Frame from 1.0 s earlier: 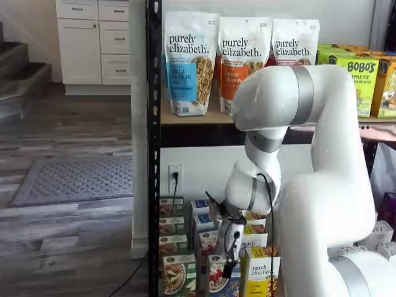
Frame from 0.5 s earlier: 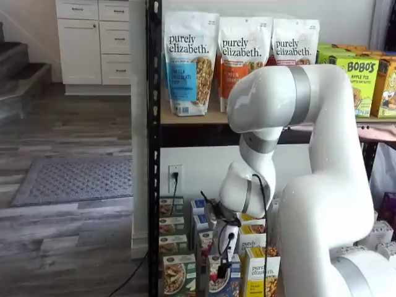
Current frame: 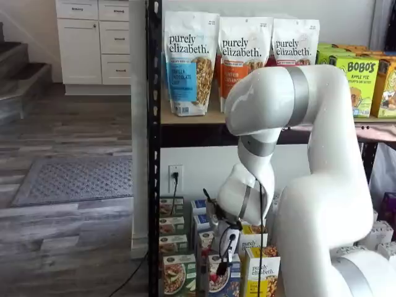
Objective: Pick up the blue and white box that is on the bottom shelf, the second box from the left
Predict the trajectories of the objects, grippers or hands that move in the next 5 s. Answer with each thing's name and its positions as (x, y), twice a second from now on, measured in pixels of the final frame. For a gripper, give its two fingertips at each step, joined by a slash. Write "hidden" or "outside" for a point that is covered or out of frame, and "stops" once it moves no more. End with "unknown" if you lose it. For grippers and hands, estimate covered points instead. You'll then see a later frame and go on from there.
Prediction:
robot gripper: (220, 275)/(219, 257) (225, 273)/(223, 256) (225, 274)/(223, 257) (225, 275)/(222, 257) (223, 275)/(222, 258) (223, 279)/(222, 262) (223, 282)/(222, 265) (224, 282)/(222, 269) (223, 281)/(222, 272) stops

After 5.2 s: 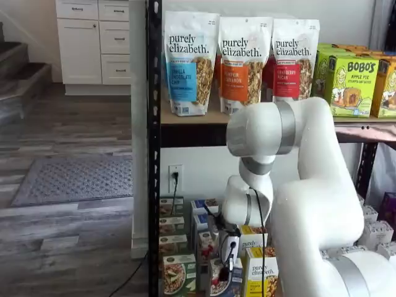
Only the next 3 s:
blue and white Flax Plus box: (225, 287) (226, 290) (227, 285) (227, 281) (227, 275) (231, 260) (237, 249)
robot gripper: (223, 281)/(222, 273) (224, 283)/(223, 275) (224, 278)/(223, 269) (225, 272)/(223, 263) (226, 264)/(224, 255) (232, 246)/(229, 237) (238, 234)/(235, 225)

